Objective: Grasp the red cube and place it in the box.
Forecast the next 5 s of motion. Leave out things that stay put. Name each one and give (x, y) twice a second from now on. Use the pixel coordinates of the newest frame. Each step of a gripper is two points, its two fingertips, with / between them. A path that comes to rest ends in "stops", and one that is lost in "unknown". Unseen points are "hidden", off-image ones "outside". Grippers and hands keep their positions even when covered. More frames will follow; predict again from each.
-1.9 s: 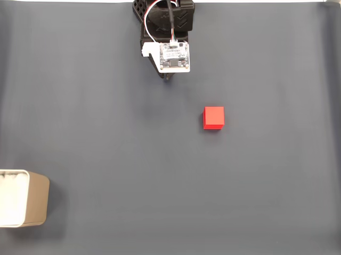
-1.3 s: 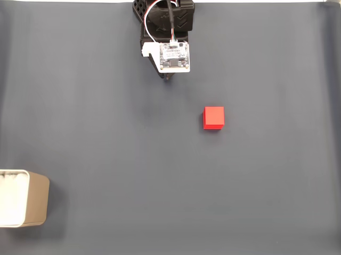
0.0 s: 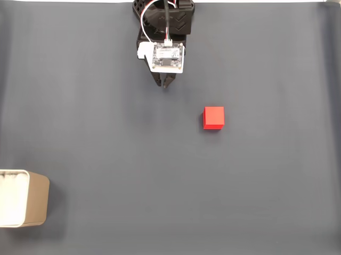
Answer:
black robot gripper: (160, 86)/(165, 88) (170, 88)/(176, 89) (187, 87)/(198, 88) (199, 89)/(221, 88) (202, 94)/(242, 88) (205, 104)/(258, 91) (198, 112)/(254, 97) (193, 117)/(247, 105) (193, 120)/(246, 108) (198, 120)/(250, 107) (203, 119)/(254, 105)

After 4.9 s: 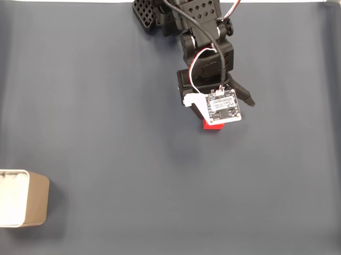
red cube: (214, 118) (216, 118) (218, 118) (218, 119) (217, 118) (207, 120) (170, 133) (125, 153) (82, 174) (43, 185) (12, 188)
black robot gripper: (202, 119)/(254, 105) (205, 120)/(254, 106) (208, 120)/(255, 107) (208, 121)/(231, 117) (207, 120)/(229, 116) (196, 121)/(219, 118) (157, 131)/(184, 133) (111, 147)/(141, 157) (69, 166)/(98, 182) (31, 175)/(58, 196) (7, 177)/(23, 201)

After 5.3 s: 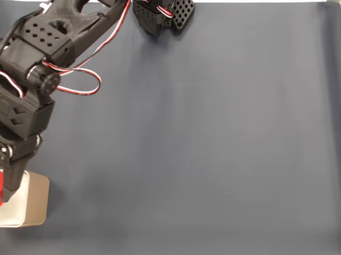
red cube: (0, 189) hidden hidden hidden (0, 200) (11, 198) stops
black robot gripper: (0, 178)/(4, 202) (0, 179)/(1, 203) (0, 178)/(0, 202) (0, 180)/(1, 206) (0, 180)/(3, 209) (0, 180)/(17, 219) (0, 180)/(20, 222) (0, 180)/(4, 202) (14, 174)/(18, 182) (89, 164)/(95, 169) (145, 141)/(151, 144)

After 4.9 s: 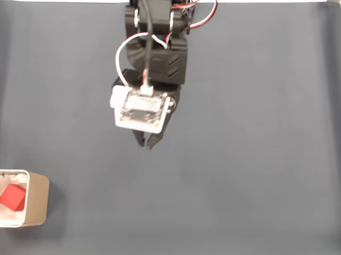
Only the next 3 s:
black robot gripper: (143, 146)/(149, 149) (152, 122)/(158, 123) (158, 107)/(164, 108) (161, 94)/(166, 95) (161, 84)/(166, 85) (161, 81)/(166, 82) (161, 78)/(166, 79)

